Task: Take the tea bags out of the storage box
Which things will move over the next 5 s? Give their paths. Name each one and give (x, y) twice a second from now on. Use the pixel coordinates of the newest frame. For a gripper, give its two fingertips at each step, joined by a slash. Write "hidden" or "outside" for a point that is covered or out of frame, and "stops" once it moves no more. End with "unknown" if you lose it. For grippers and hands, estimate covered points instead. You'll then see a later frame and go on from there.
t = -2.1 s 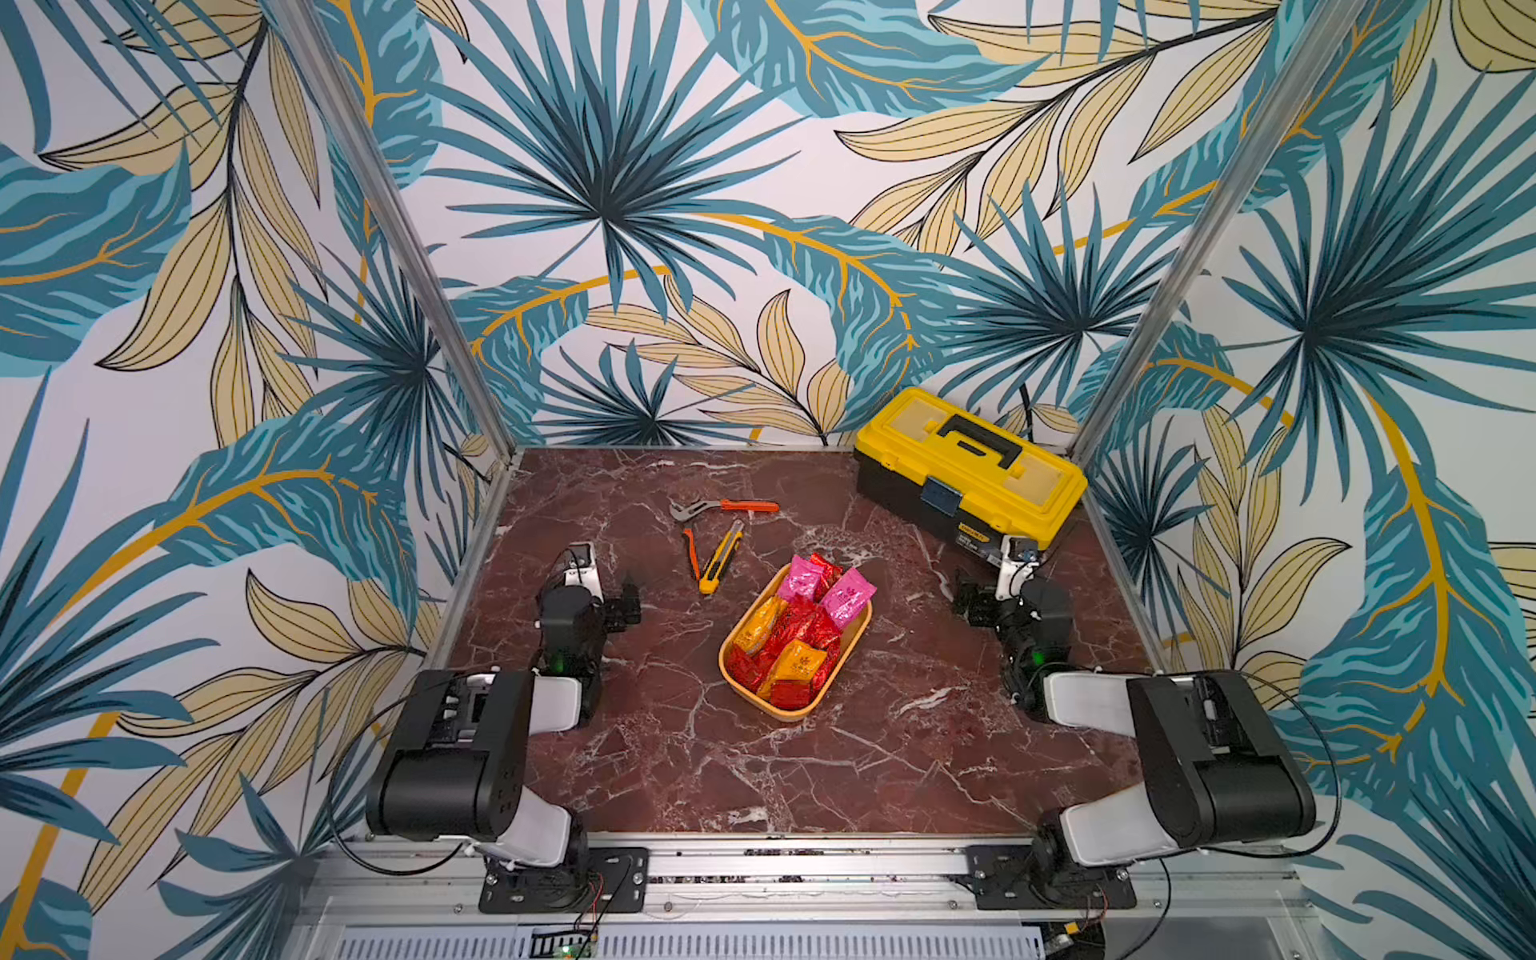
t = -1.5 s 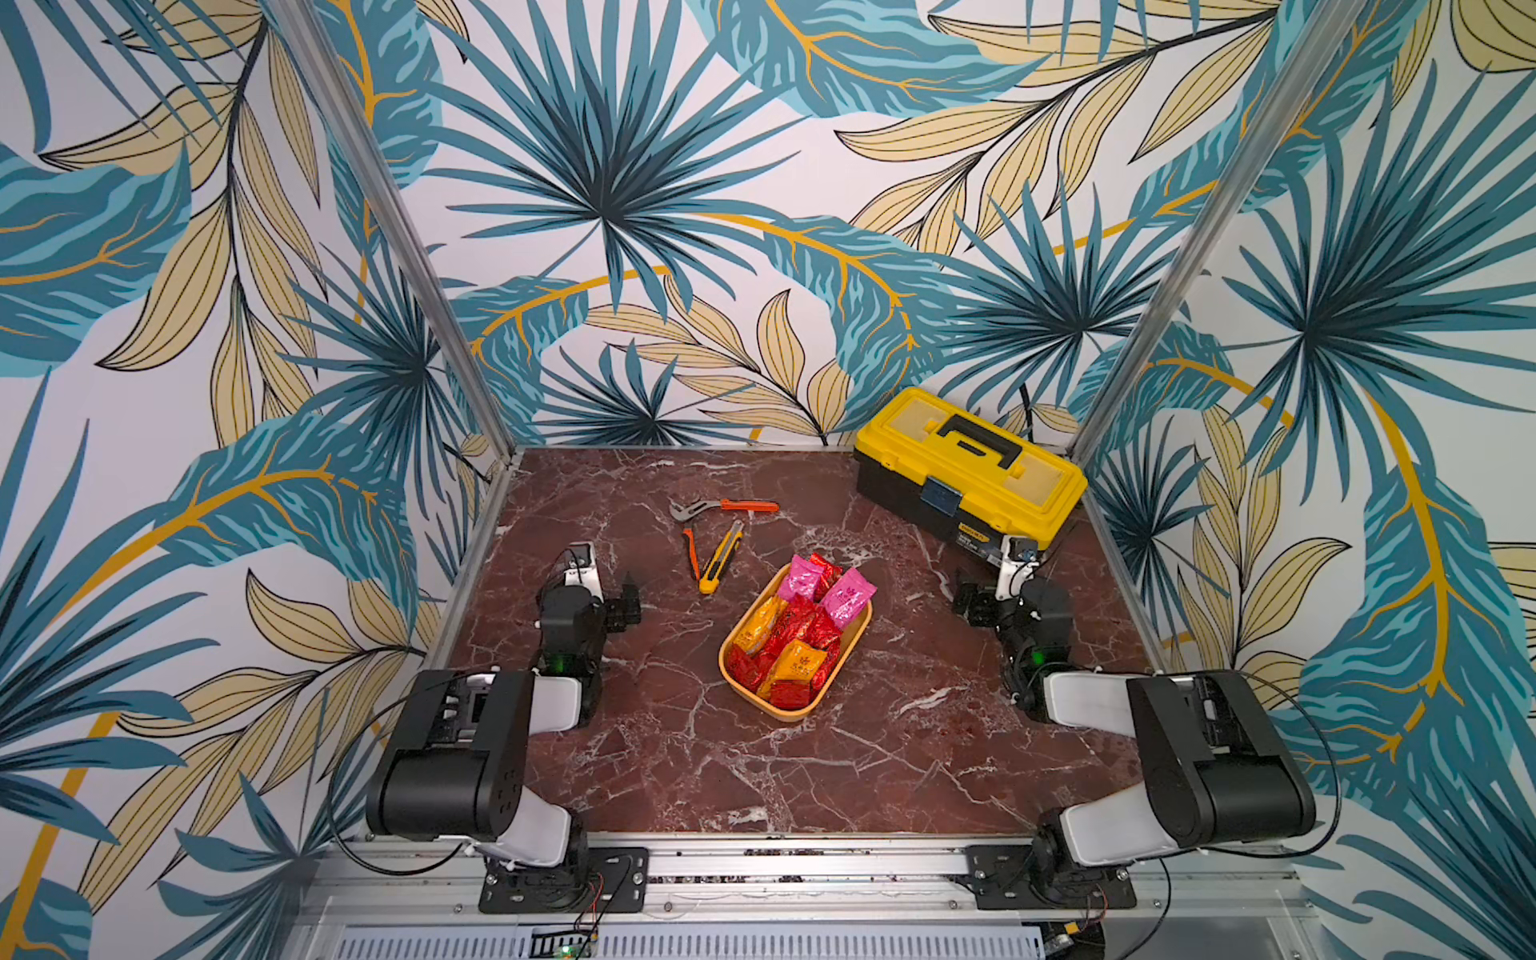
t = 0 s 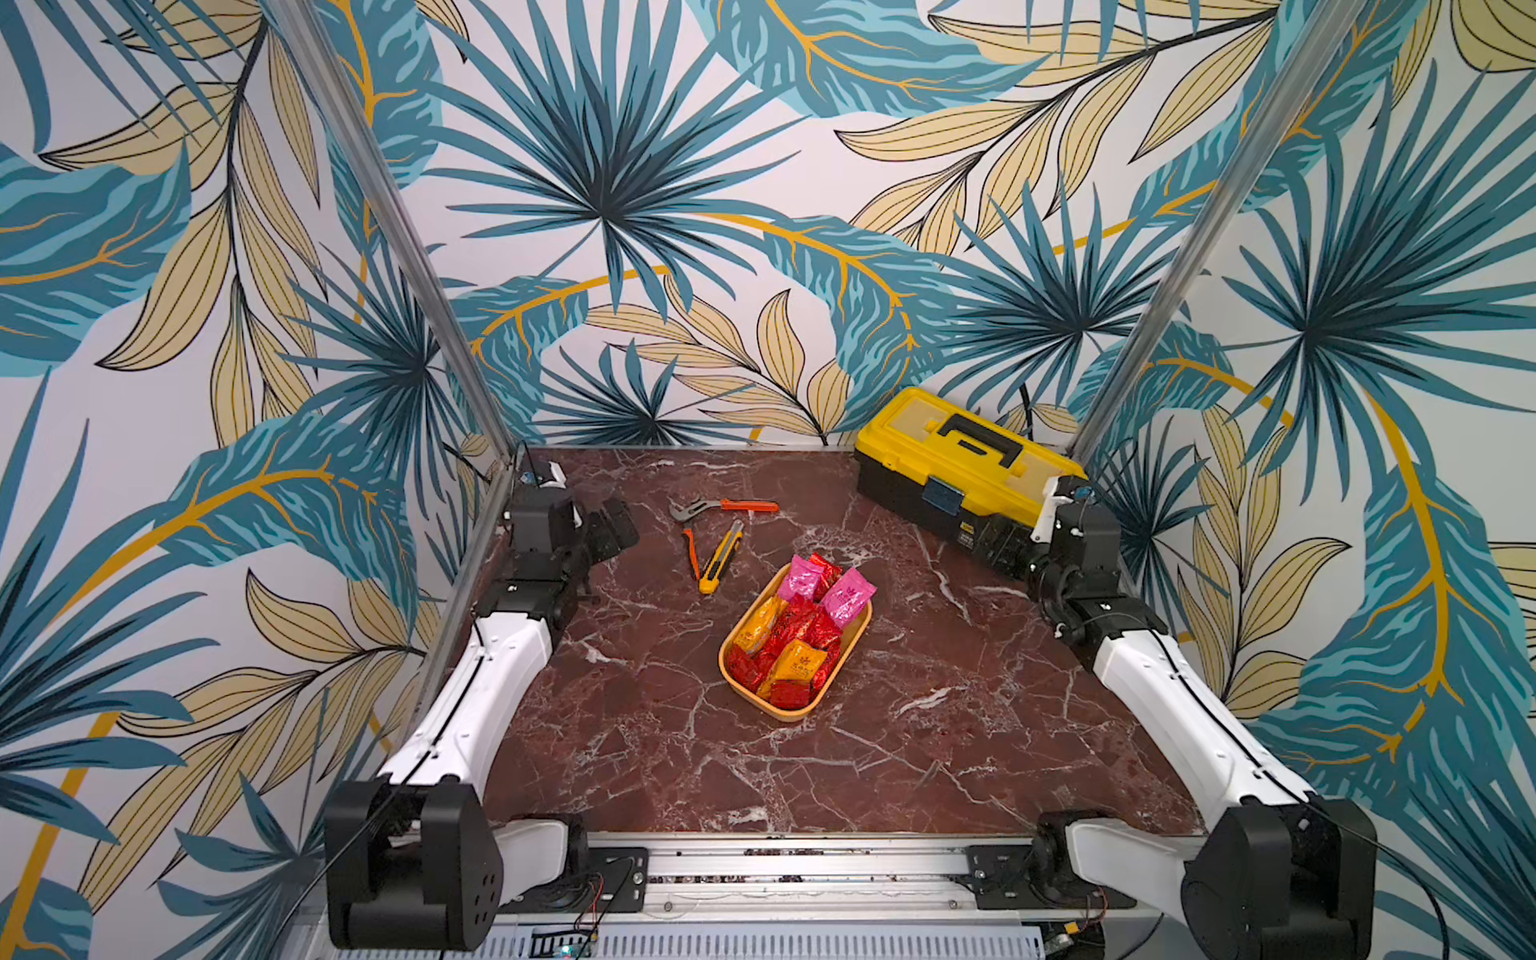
pink tea bag: (845, 600) (845, 600) (845, 600) (843, 600) (840, 599) (843, 592) (853, 581) (920, 596) (930, 648) stops
robot's left gripper: (572, 532)/(630, 508) (675, 646)/(721, 624) (690, 698)/(731, 672) (692, 696)/(732, 667) (693, 694)/(732, 665) (694, 692)/(733, 662) (695, 687)/(734, 657) (700, 650)/(742, 624) (701, 639)/(745, 615) (680, 647)/(725, 618) (663, 678)/(706, 645)
robot's right gripper: (978, 523)/(1024, 543) (923, 576)/(943, 590) (876, 585)/(893, 594) (864, 582)/(877, 588) (858, 578)/(868, 583) (858, 580)/(860, 581) (879, 553)/(880, 554) (968, 563)/(970, 563) (963, 627)/(984, 640) (934, 599)/(979, 621) (835, 654)/(854, 649)

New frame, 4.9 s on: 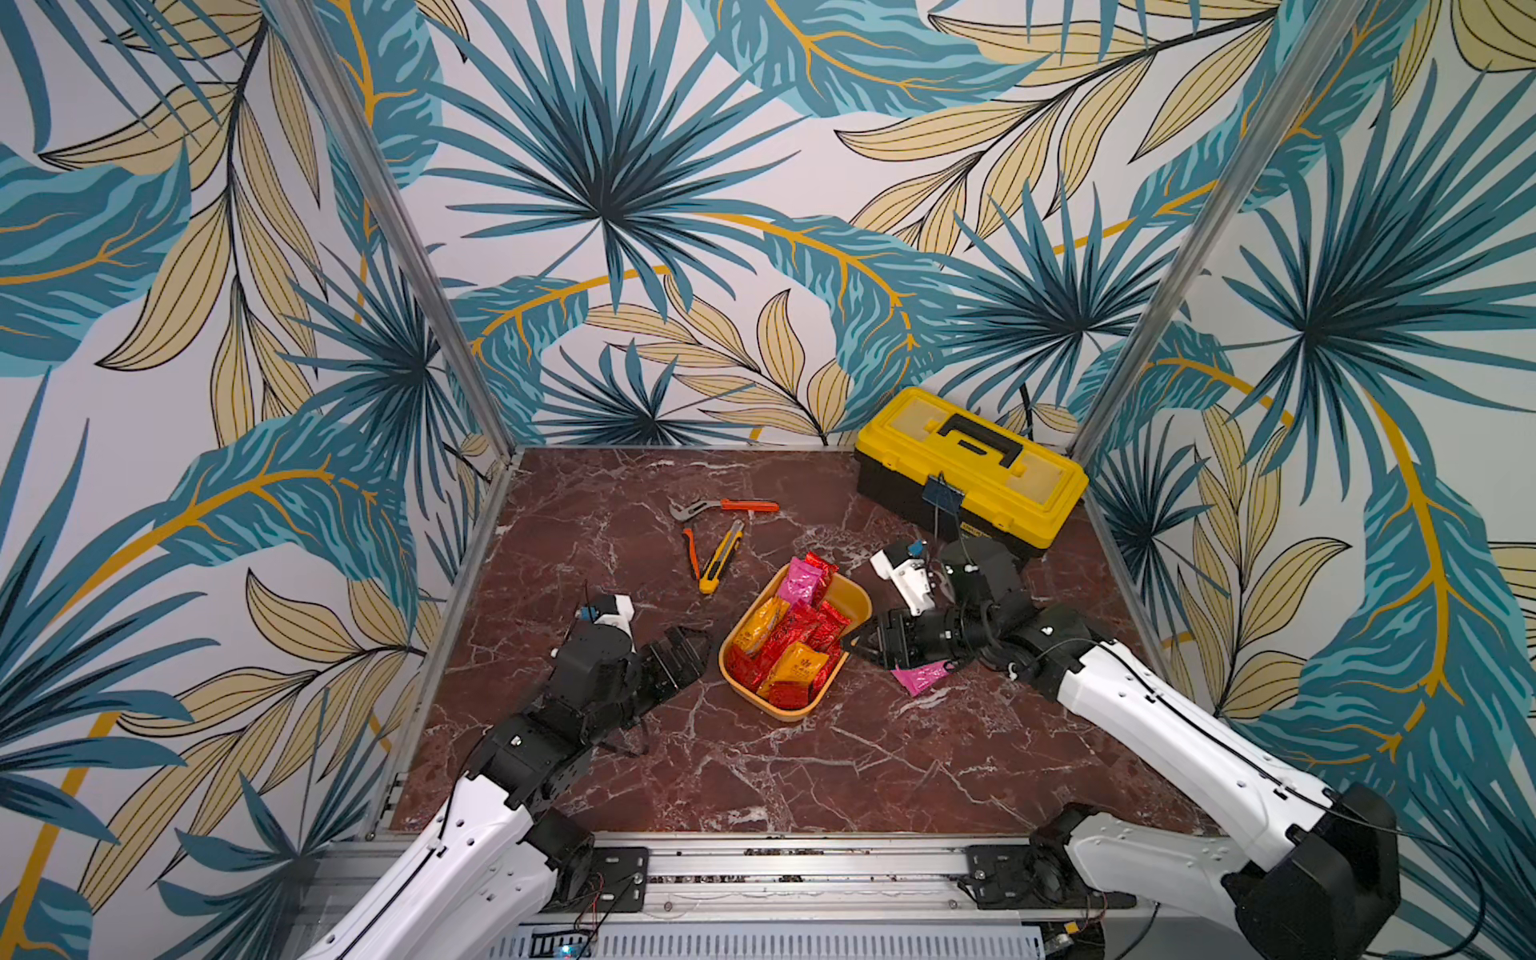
red tea bag: (780, 648) (780, 648) (780, 648) (778, 655) (778, 660) (839, 627) (904, 598) (943, 585) (927, 583) (922, 610) (922, 624)
robot's left gripper: (667, 669)/(711, 638) (651, 703)/(693, 668) (650, 706)/(691, 671) (650, 707)/(691, 671) (650, 705)/(691, 669) (661, 661)/(706, 629) (678, 634)/(725, 606) (709, 616)/(754, 589) (716, 610)/(759, 583) (710, 640)/(752, 612) (700, 653)/(741, 625)
robot's right gripper: (842, 644)/(861, 641) (815, 685)/(831, 674) (788, 686)/(802, 674) (791, 696)/(802, 685) (800, 676)/(801, 675) (848, 611)/(849, 610) (940, 585)/(942, 585) (955, 589)/(956, 589) (941, 586)/(942, 587) (938, 610)/(938, 611) (946, 627)/(962, 639)

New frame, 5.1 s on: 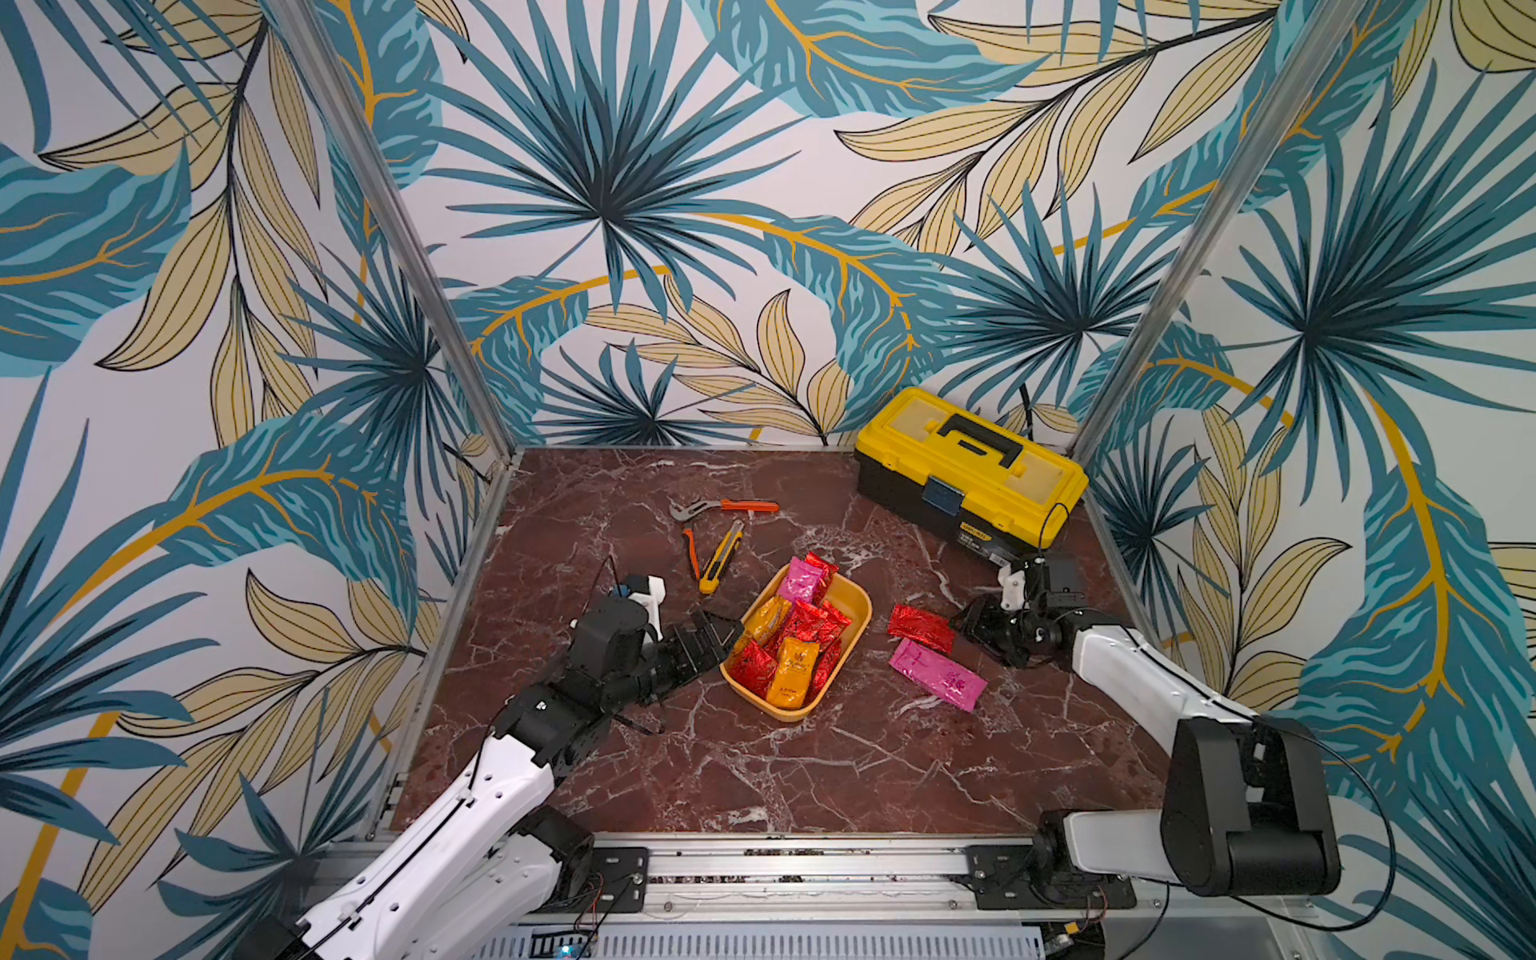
red tea bag: (804, 624) (804, 624) (804, 624) (804, 624) hidden hidden hidden (763, 646) (762, 635) (814, 613) (877, 610)
robot's left gripper: (699, 655)/(740, 626) (691, 671)/(733, 640) (683, 691)/(725, 659) (676, 708)/(716, 673) (671, 724)/(708, 687) (672, 726)/(708, 688) (672, 726)/(708, 688) (672, 723)/(709, 686) (684, 697)/(720, 663) (712, 668)/(742, 637) (779, 633)/(811, 607)
robot's right gripper: (950, 623)/(969, 637) (958, 605)/(981, 617) (877, 603)/(898, 605) (792, 631)/(810, 626) (761, 654)/(778, 645) (760, 664)/(771, 656) (765, 658)/(766, 657) (765, 645)/(766, 644) (775, 634)/(776, 633) (828, 617)/(830, 616) (924, 600)/(925, 601)

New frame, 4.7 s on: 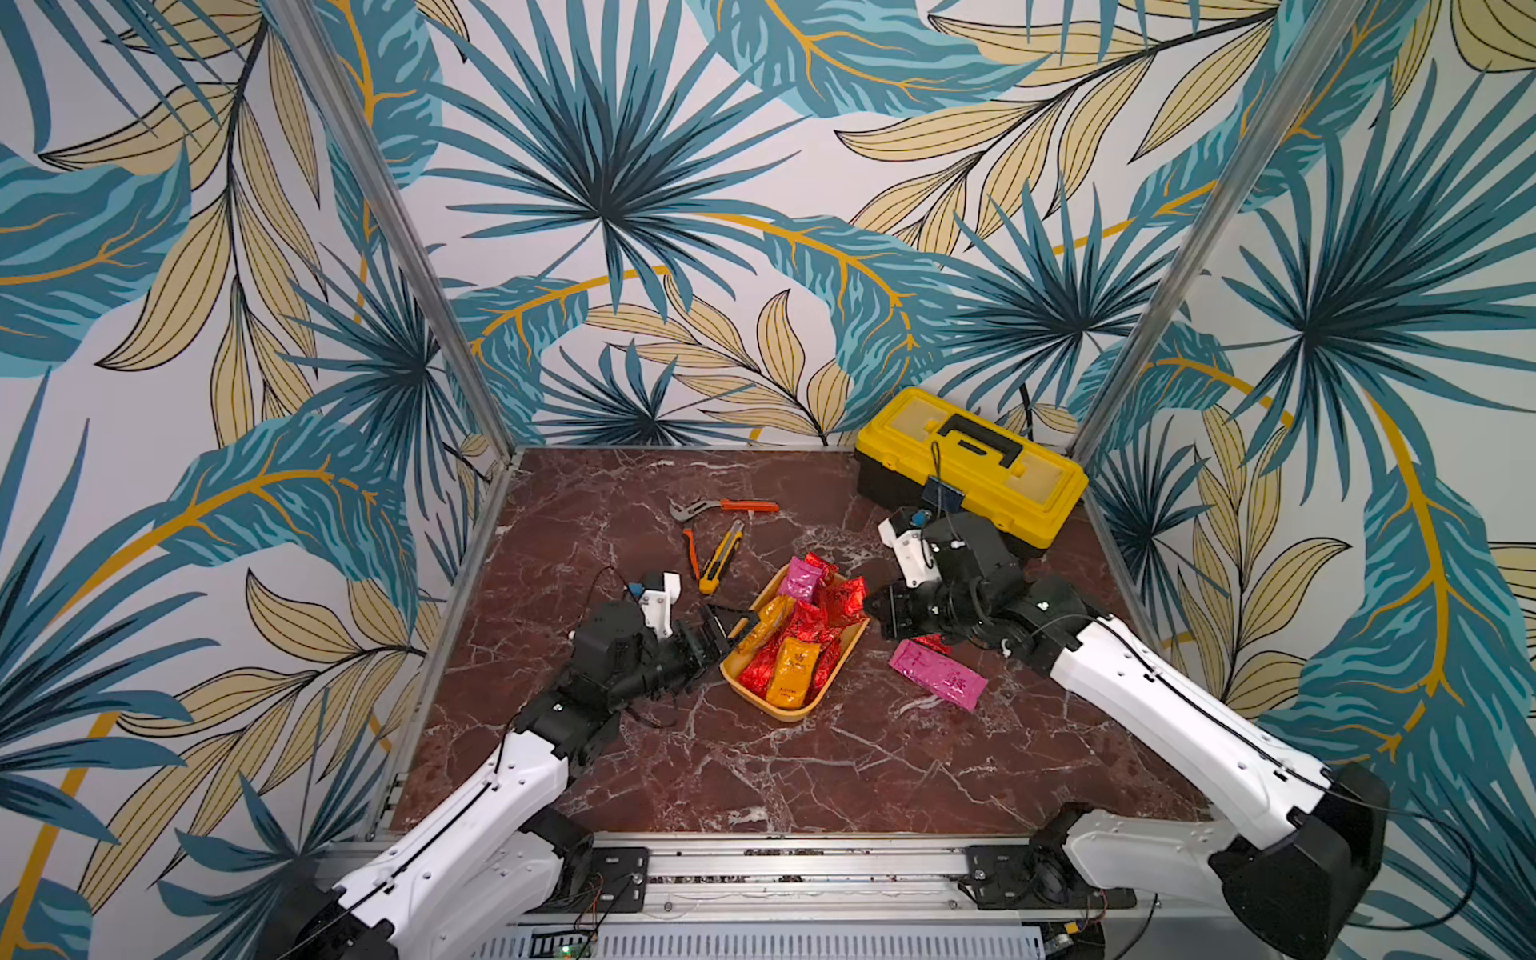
red tea bag: (842, 600) (900, 616) (948, 628) (972, 638) (994, 650) stops
robot's left gripper: (729, 646)/(757, 616) (805, 630)/(838, 606) (809, 634)/(843, 610) (772, 629)/(814, 609) (726, 636)/(778, 618) (718, 628)/(768, 604) (722, 613)/(764, 584) (713, 628)/(752, 597) (706, 639)/(744, 607) stops
robot's right gripper: (868, 604)/(870, 604) (948, 607)/(949, 608) (969, 630)/(970, 632) (978, 634)/(998, 656) (992, 621)/(1013, 642) (915, 604)/(934, 612) (839, 629)/(854, 630) (810, 628)/(825, 626) (810, 637)/(823, 634) stops

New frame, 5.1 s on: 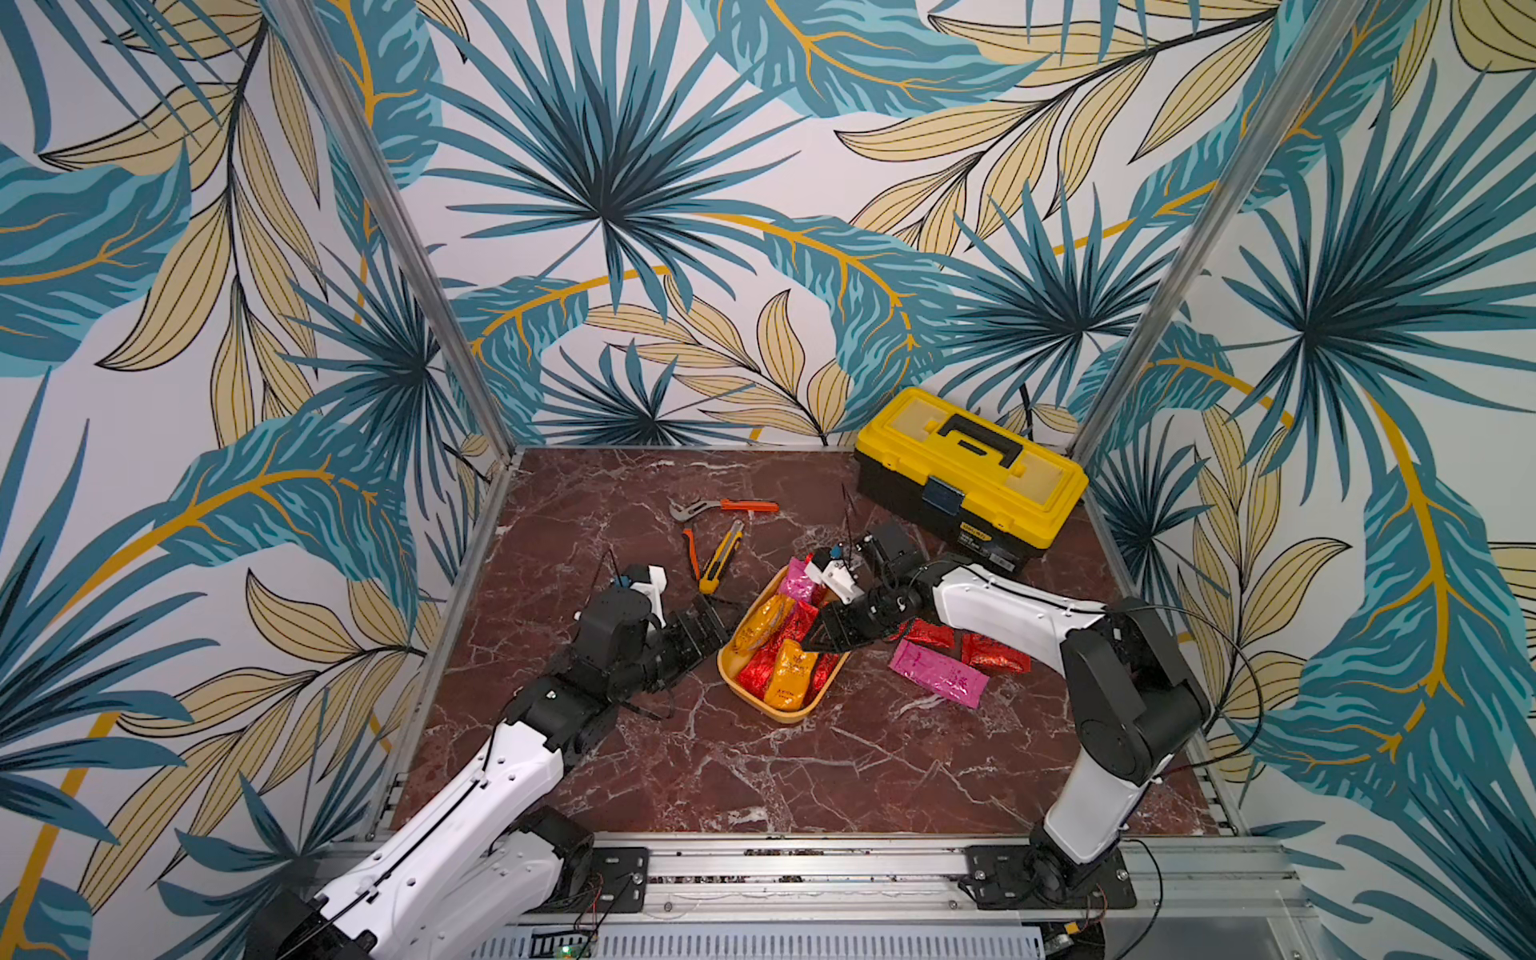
orange tea bag: (790, 674) (782, 682) (775, 683) (766, 686) (769, 652) (782, 619) (881, 600) (962, 610) (973, 624) stops
pink tea bag: (802, 583) (797, 590) (796, 605) (794, 624) (801, 606) stops
robot's left gripper: (705, 641)/(743, 609) (706, 641)/(743, 609) (706, 641)/(743, 608) (705, 639)/(741, 606) (700, 641)/(737, 608) (723, 616)/(759, 584) (783, 600)/(824, 573) (808, 603)/(852, 580) (757, 613)/(812, 599) (722, 623)/(775, 603) (702, 623)/(754, 601)
robot's right gripper: (802, 647)/(815, 644) (797, 655)/(807, 652) (793, 661)/(803, 657) (793, 668)/(796, 666) (801, 634)/(802, 633) (818, 611)/(820, 610) (918, 603)/(920, 603) (992, 619)/(993, 620) (1000, 636)/(1010, 647) (1014, 623)/(1037, 645) (967, 596)/(990, 614)

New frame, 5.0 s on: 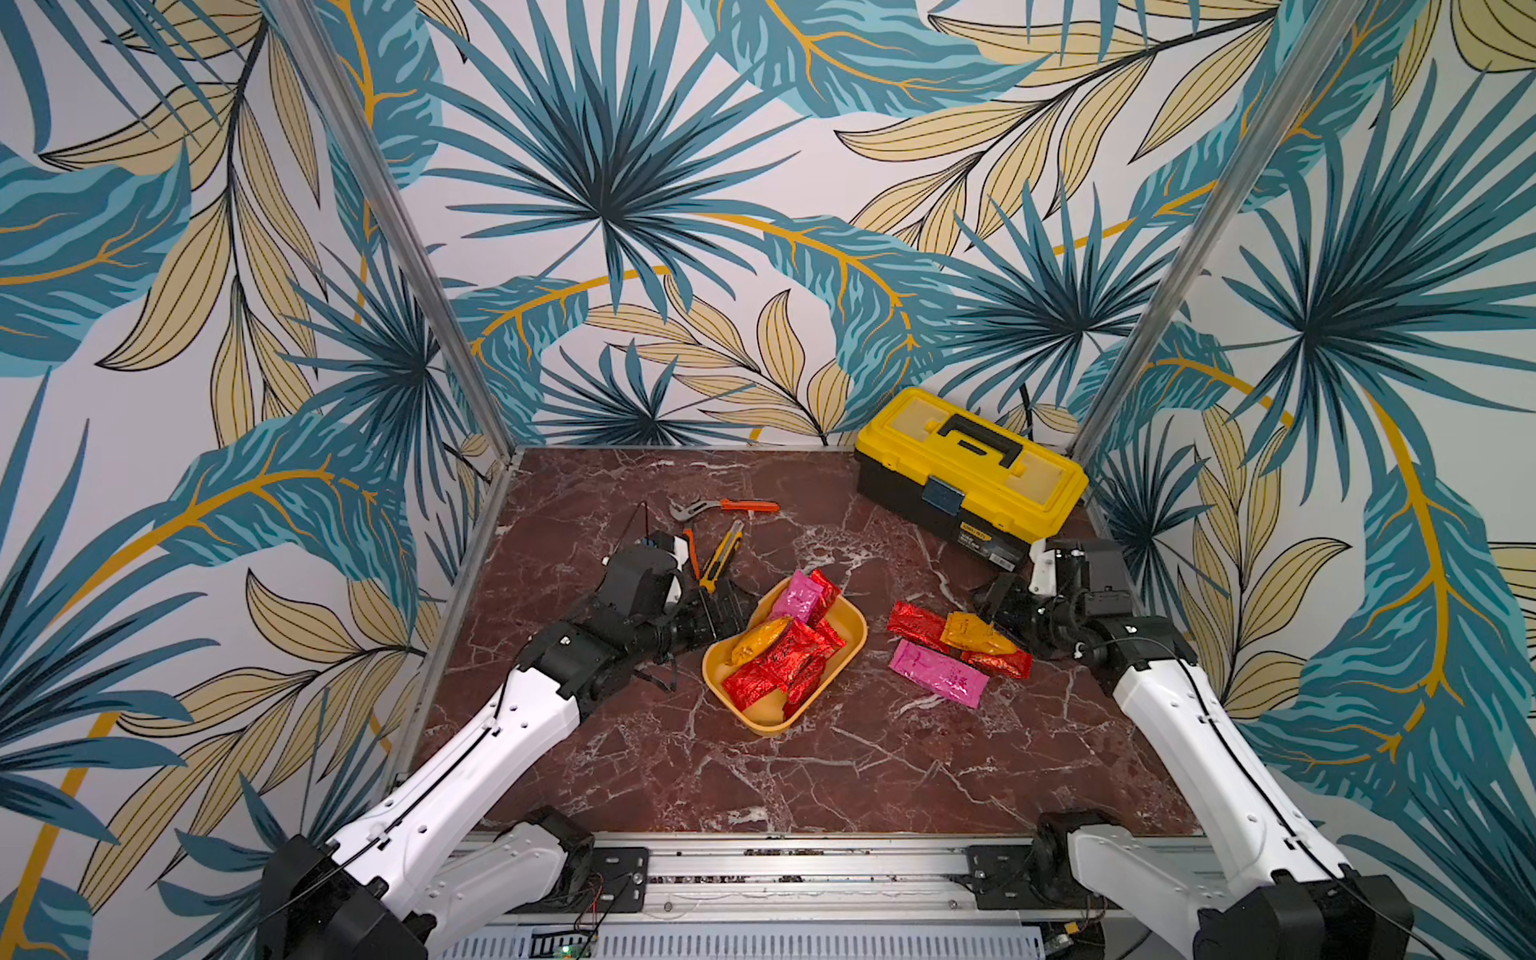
pink tea bag: (938, 674) (938, 674) (938, 674) (938, 674) (938, 674) (938, 674) (938, 674) (938, 674) (938, 674) (945, 679) (979, 733)
orange tea bag: (756, 641) (756, 641) (756, 641) (756, 641) (755, 642) (752, 643) (749, 634) (768, 615) (876, 594) (927, 636) (920, 656)
robot's left gripper: (702, 623)/(754, 601) (663, 647)/(708, 614) (655, 665)/(696, 630) (651, 676)/(692, 640) (651, 677)/(692, 641) (651, 677)/(692, 641) (650, 679)/(691, 643) (659, 651)/(701, 617) (734, 632)/(781, 608) (778, 642)/(827, 621) (786, 632)/(833, 610)
robot's right gripper: (967, 596)/(991, 614) (883, 584)/(902, 594) (797, 590)/(816, 598) (774, 605)/(795, 613) (768, 614)/(786, 620) (775, 618)/(777, 619) (773, 619)/(774, 620) (778, 584)/(780, 584) (907, 566)/(908, 567) (957, 626)/(958, 627) (949, 633)/(964, 642)

